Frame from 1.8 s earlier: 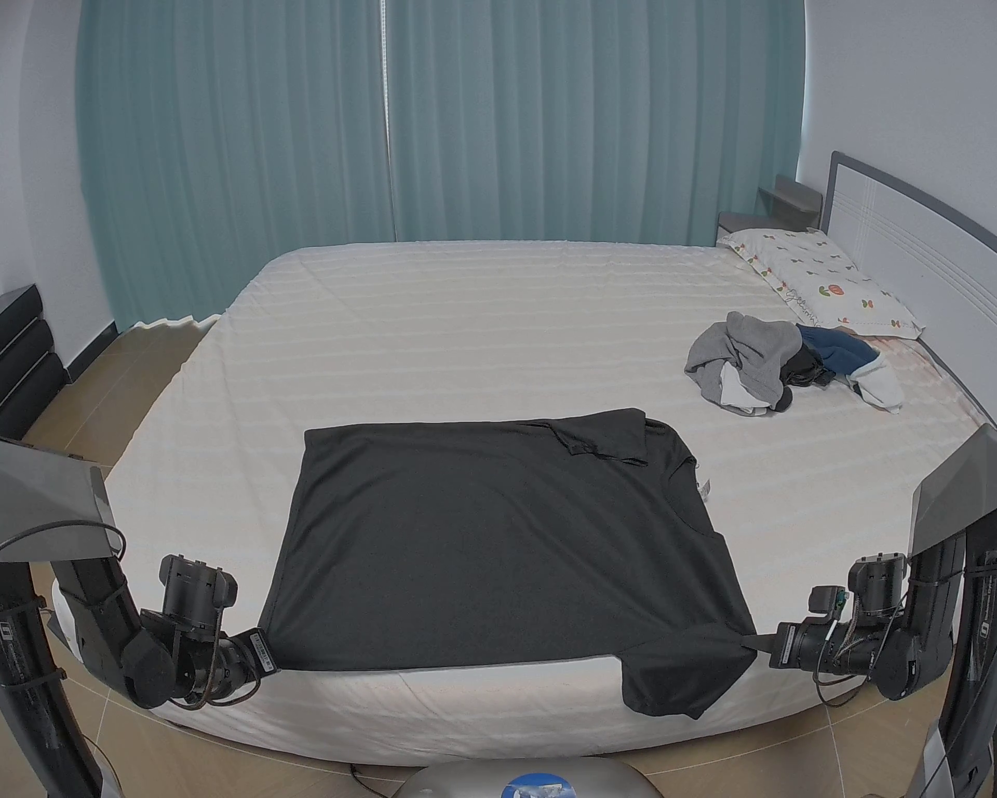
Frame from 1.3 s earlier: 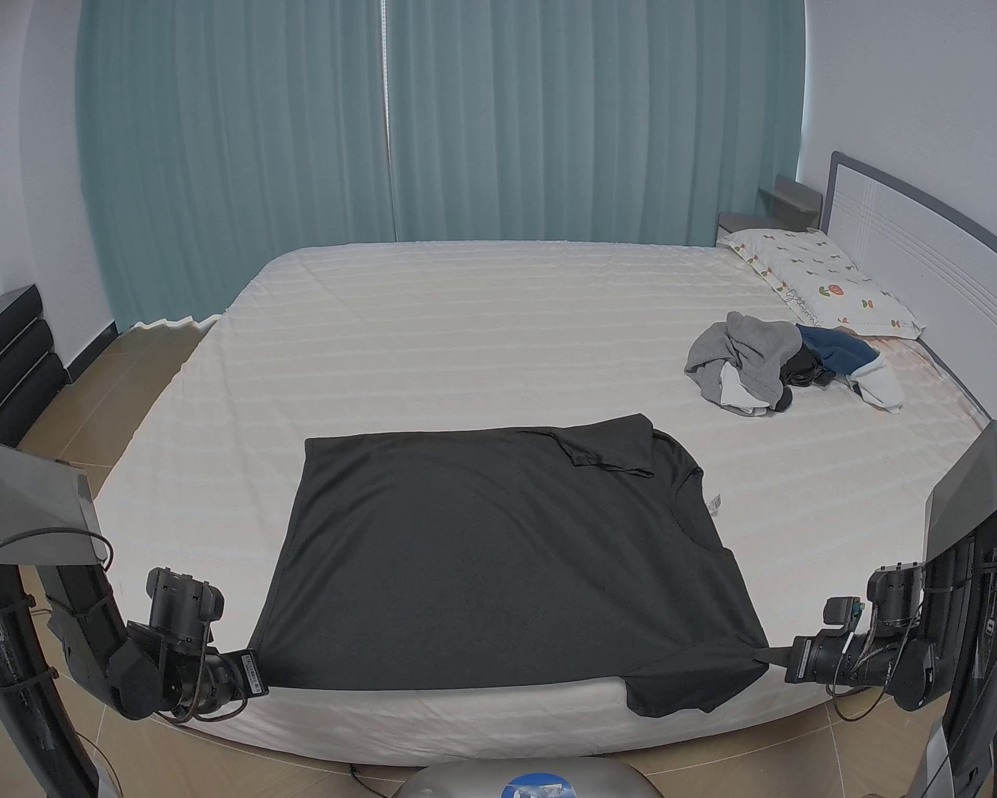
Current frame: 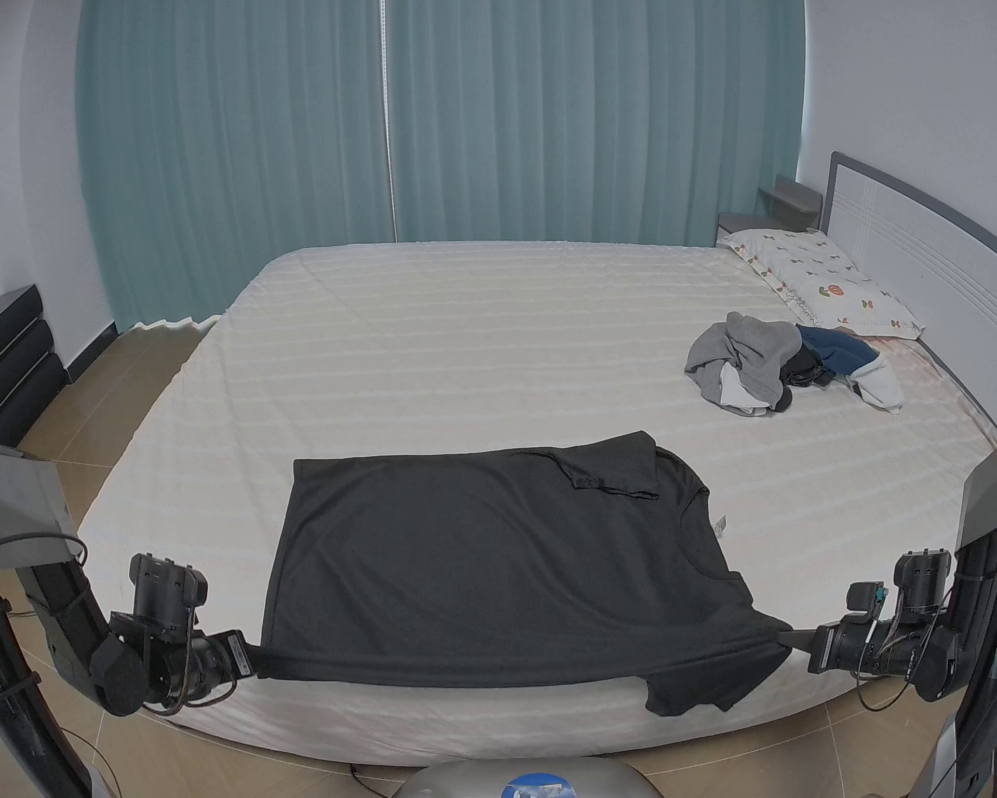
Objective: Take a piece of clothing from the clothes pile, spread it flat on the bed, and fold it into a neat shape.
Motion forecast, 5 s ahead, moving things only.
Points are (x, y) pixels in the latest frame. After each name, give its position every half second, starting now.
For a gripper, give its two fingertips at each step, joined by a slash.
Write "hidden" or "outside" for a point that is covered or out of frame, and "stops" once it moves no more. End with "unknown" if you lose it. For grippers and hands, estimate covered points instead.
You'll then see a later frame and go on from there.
black T-shirt: (514, 574) (513, 566) (512, 558) (511, 551) (509, 547) stops
robot's left gripper: (231, 659)/(234, 658) (226, 591)/(230, 589) (220, 583)/(223, 581) (228, 567)/(231, 565) (234, 564)/(237, 562) (229, 570)/(232, 568) (242, 546)/(245, 544) (250, 553)/(253, 551) (232, 575)/(235, 573) (230, 561)/(233, 559) (249, 535)/(253, 533)
robot's right gripper: (784, 631)/(786, 631) (775, 593)/(777, 592) (776, 592)/(778, 592) (761, 575)/(764, 575) (759, 534)/(761, 534) (769, 546)/(772, 546) (761, 524)/(763, 525) (761, 537)/(764, 537) (787, 592)/(789, 592) (788, 584)/(791, 584) (768, 548)/(771, 548)

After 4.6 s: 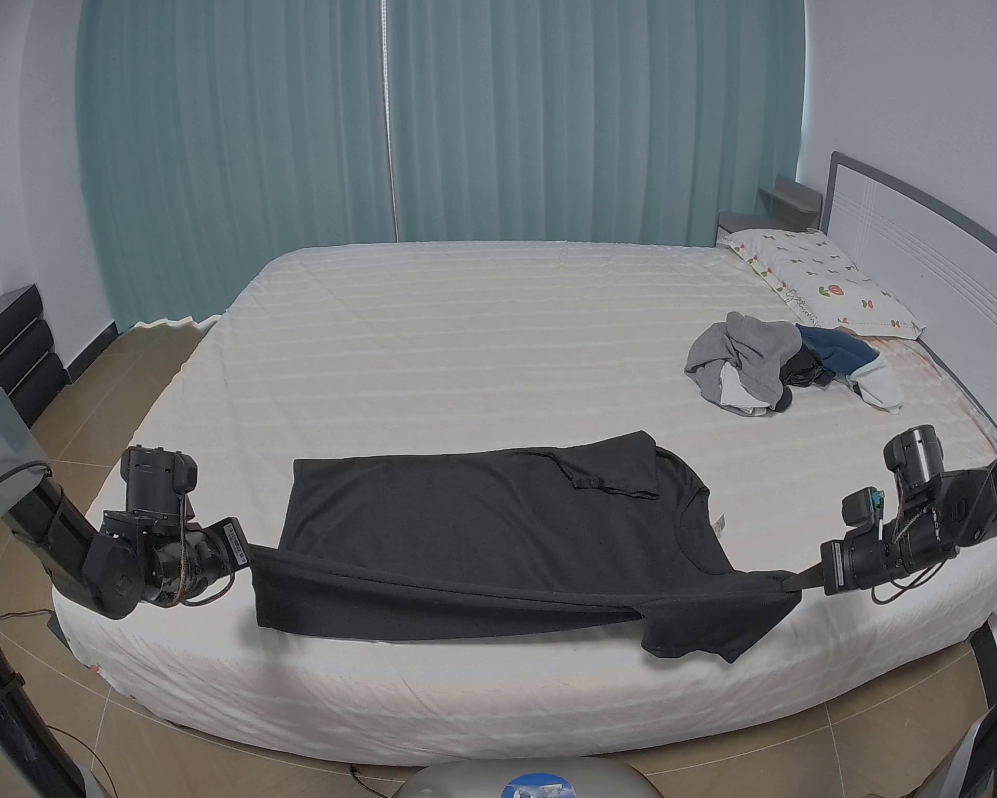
black T-shirt: (513, 547) (507, 541) (504, 539) (503, 538) (503, 538) (503, 538) (500, 538) (488, 541) (481, 555) stops
robot's left gripper: (232, 553)/(236, 551) (254, 532)/(257, 530) (270, 534)/(273, 532) (278, 538)/(281, 536) (283, 538)/(286, 536) (263, 551)/(308, 511) (247, 543)/(286, 495) (254, 546)/(292, 495) (248, 539)/(283, 485) (251, 569)/(296, 529) (254, 568)/(297, 531)
robot's right gripper: (787, 579)/(790, 579) (763, 545)/(765, 545) (737, 544)/(740, 544) (722, 527)/(725, 527) (713, 524)/(715, 525) (690, 497)/(735, 523) (712, 491)/(746, 537) (712, 512)/(737, 560) (710, 521)/(735, 569) stops

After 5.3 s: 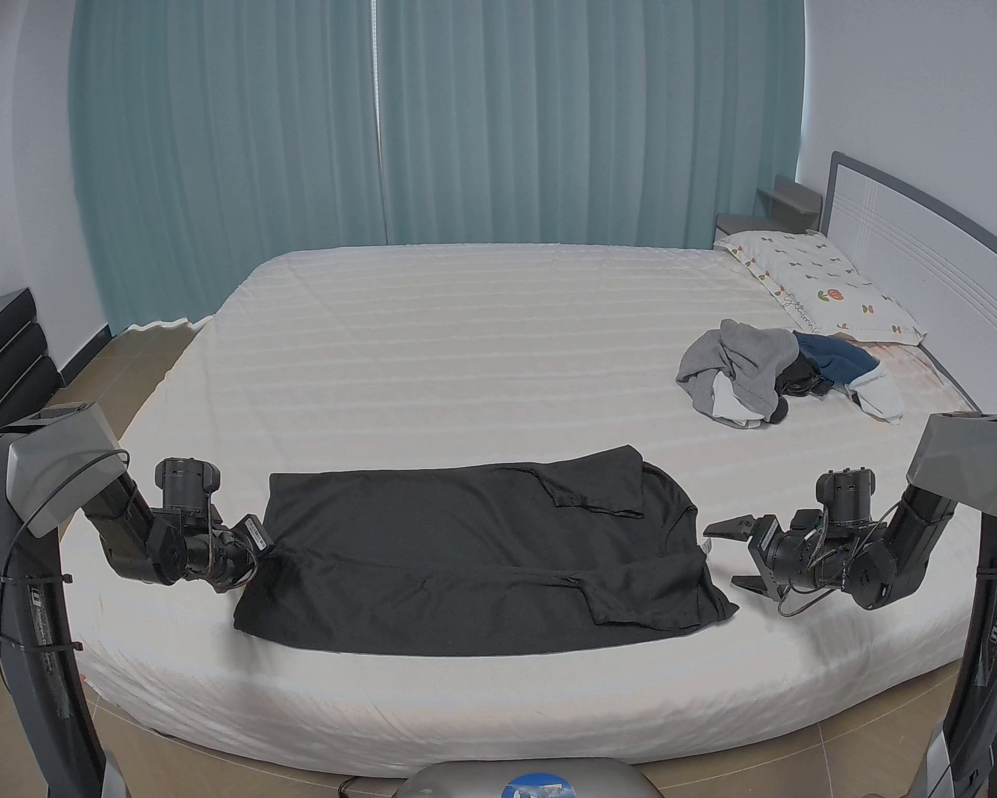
black T-shirt: (480, 556) (480, 555) (480, 553) (480, 553) (480, 553) (481, 553) (481, 552) (481, 552) (497, 554) (519, 561) (520, 578)
robot's left gripper: (266, 558)/(272, 552) (257, 556)/(259, 554) (250, 557)/(253, 554) (249, 555)/(251, 552) (249, 555)/(251, 552) (248, 550)/(250, 548) (248, 550)/(251, 548) (257, 549)/(259, 547) (258, 551)/(260, 548) (262, 550)/(264, 548) (276, 559)/(279, 556)
robot's right gripper: (708, 525)/(735, 572) (703, 517)/(732, 562) (669, 503)/(708, 537) (638, 494)/(673, 534) (649, 512)/(683, 552) (661, 481)/(686, 530) (665, 479)/(690, 528) (661, 481)/(687, 529) (661, 483)/(687, 531) (655, 476)/(683, 524) (645, 484)/(679, 532)

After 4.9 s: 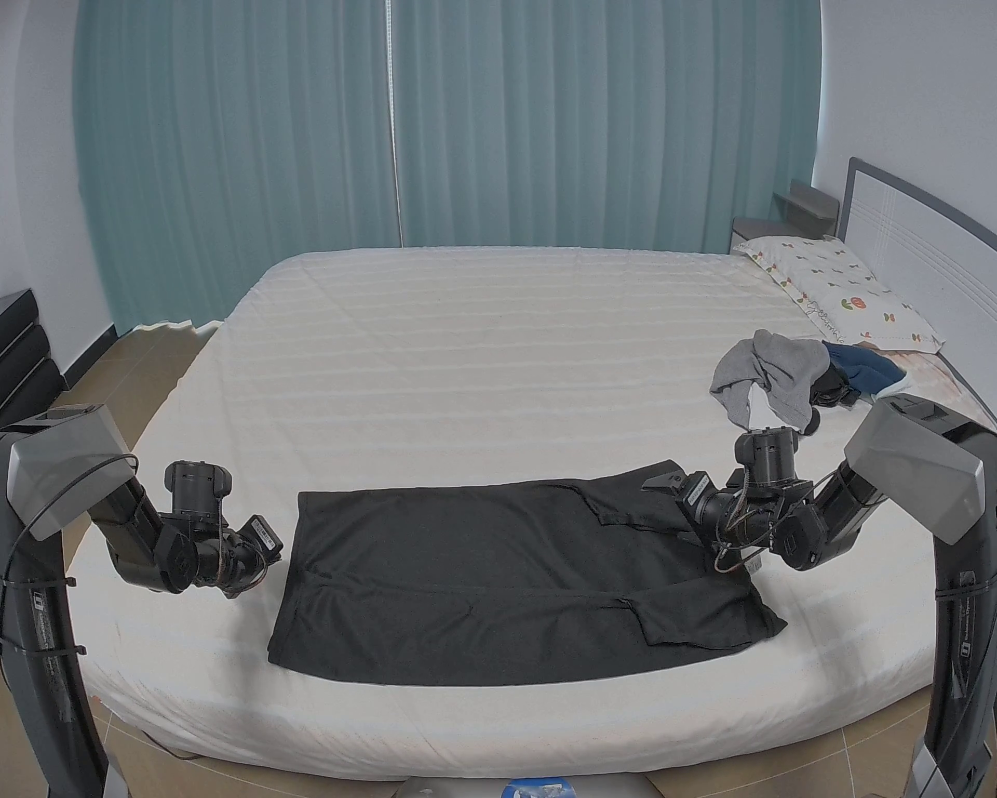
robot's left gripper: (275, 558)/(278, 556) (278, 559)/(280, 556) (278, 558)/(280, 556) (278, 559)/(280, 556) (278, 559)/(280, 556) (278, 553)/(280, 550) (277, 504)/(279, 501) (303, 489)/(305, 487) (316, 498)/(350, 463) (312, 503)/(351, 462) (318, 476)/(321, 473)
robot's right gripper: (649, 480)/(681, 528) (629, 489)/(668, 534) (618, 476)/(659, 519) (612, 402)/(651, 441) (623, 414)/(666, 438) (641, 394)/(684, 421) (651, 413)/(693, 439) (650, 371)/(691, 399) (626, 405)/(669, 430) (650, 404)/(693, 432) (671, 397)/(711, 426)

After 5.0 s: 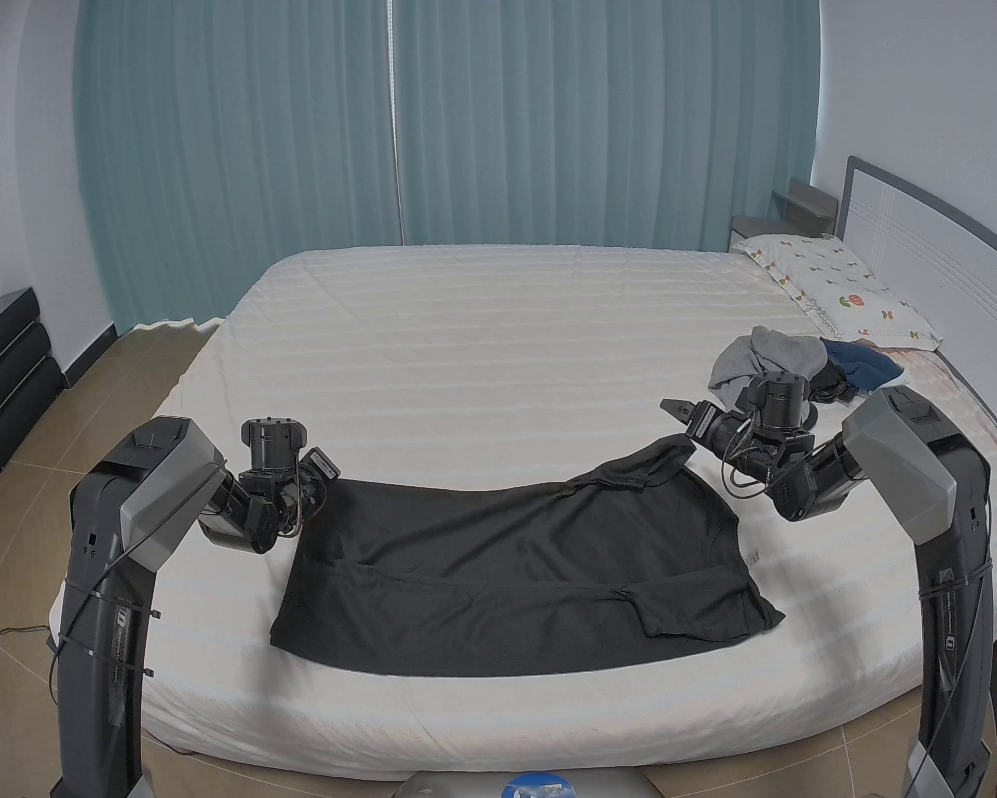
robot's left gripper: (318, 476)/(321, 473) (300, 474)/(302, 472) (297, 479)/(299, 476) (297, 480)/(299, 478) (298, 482)/(300, 479) (297, 482)/(300, 479) (298, 482)/(300, 479) (294, 481)/(296, 479) (282, 468)/(284, 465) (279, 464)/(282, 461) (281, 484)/(283, 482)
robot's right gripper: (671, 397)/(711, 426) (680, 431)/(719, 459) (680, 442)/(717, 468) (692, 455)/(712, 469) (705, 463)/(707, 465) (683, 460)/(719, 486) (701, 479)/(703, 480) (710, 467)/(712, 468) (727, 445)/(729, 447) (726, 446)/(727, 448) (716, 491)/(718, 492)

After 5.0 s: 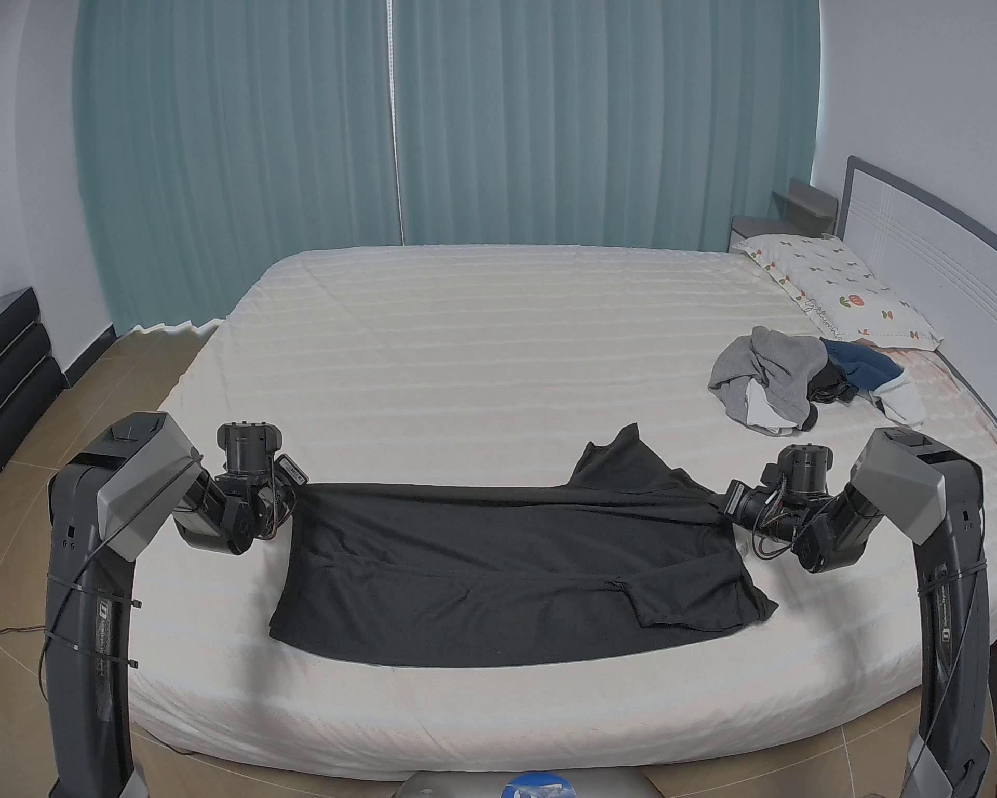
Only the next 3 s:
black T-shirt: (519, 564) (519, 566) (519, 566) (519, 566) (520, 561) (518, 547) (516, 540)
robot's left gripper: (281, 484)/(283, 482) (282, 495)/(284, 493) (283, 499)/(286, 496) (283, 500)/(286, 497) (283, 494)/(286, 492) (282, 471)/(285, 468) (281, 457)/(283, 455)
robot's right gripper: (716, 491)/(718, 492) (699, 462)/(737, 486) (661, 432)/(701, 456) (651, 448)/(687, 468) (678, 447)/(680, 448) (699, 408)/(701, 409) (708, 397)/(710, 399)

